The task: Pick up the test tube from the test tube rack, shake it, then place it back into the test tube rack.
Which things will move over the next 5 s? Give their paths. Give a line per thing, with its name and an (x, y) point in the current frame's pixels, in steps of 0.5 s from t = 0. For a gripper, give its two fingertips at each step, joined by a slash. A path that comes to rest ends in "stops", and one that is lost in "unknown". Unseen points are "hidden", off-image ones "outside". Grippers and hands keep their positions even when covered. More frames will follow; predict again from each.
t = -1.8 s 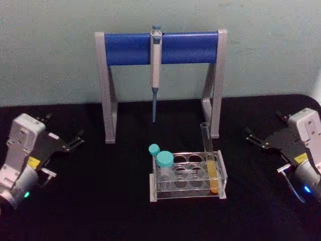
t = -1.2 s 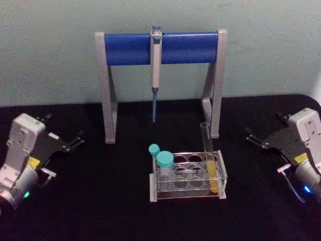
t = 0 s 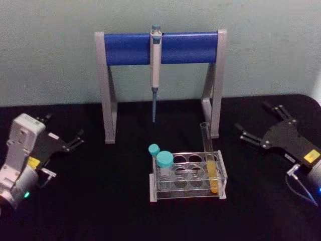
robot's right gripper: (238, 125)/(265, 104) (212, 144)/(234, 119) (204, 143)/(224, 122) (199, 144)/(217, 123) (196, 147)/(214, 125) (196, 147)/(214, 126) (196, 147)/(215, 125) (196, 147)/(215, 125) (199, 142)/(211, 129) (204, 138)/(208, 133) (204, 138)/(208, 133)

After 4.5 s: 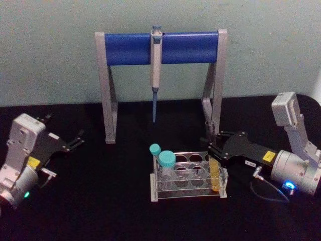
glass test tube with orange liquid: (213, 156) (213, 156) (212, 156) (213, 151) (217, 141) (224, 126) (229, 120) (227, 111) (214, 115) (216, 121) (231, 111)
robot's right gripper: (204, 138)/(208, 133) (204, 138)/(208, 133) (204, 138)/(208, 133) (204, 134)/(208, 128) (209, 123)/(214, 118) (220, 107)/(226, 102) (225, 102)/(231, 97) (223, 93)/(229, 88) (207, 93)/(212, 88) (214, 114)/(218, 108) (226, 93)/(231, 88)

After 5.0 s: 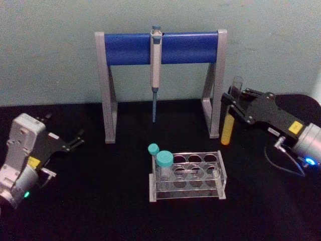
glass test tube with orange liquid: (231, 111) (230, 112) (229, 113) (227, 113) (211, 109) (219, 127) (231, 116) (221, 108) (213, 118) (218, 132) (219, 141)
robot's right gripper: (226, 93)/(231, 88) (215, 87)/(219, 82) (217, 107)/(221, 101) (220, 97)/(226, 91) (207, 90)/(212, 85) (210, 111)/(214, 105) (232, 93)/(238, 88) (214, 87)/(219, 82) (208, 101)/(212, 95) (212, 117)/(216, 111) (213, 124)/(217, 118)

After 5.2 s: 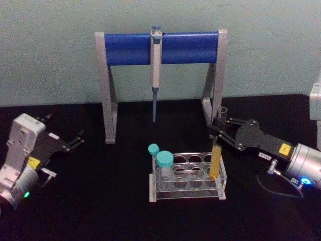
glass test tube with orange liquid: (218, 143) (215, 149) (214, 153) (213, 156) (212, 159) stops
robot's right gripper: (211, 125)/(216, 119) (208, 131)/(212, 125) (207, 135)/(211, 129) (205, 139)/(209, 133) (204, 142)/(208, 137) (205, 143)/(209, 137) (205, 143)/(209, 137) (200, 149)/(211, 133) (198, 152)/(214, 130) (203, 139)/(221, 115) (236, 108)/(263, 93)

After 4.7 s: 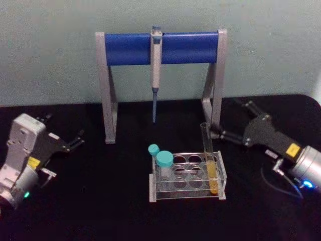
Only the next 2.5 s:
robot's right gripper: (215, 123)/(236, 100) (240, 117)/(268, 106) (235, 133)/(262, 124) stops

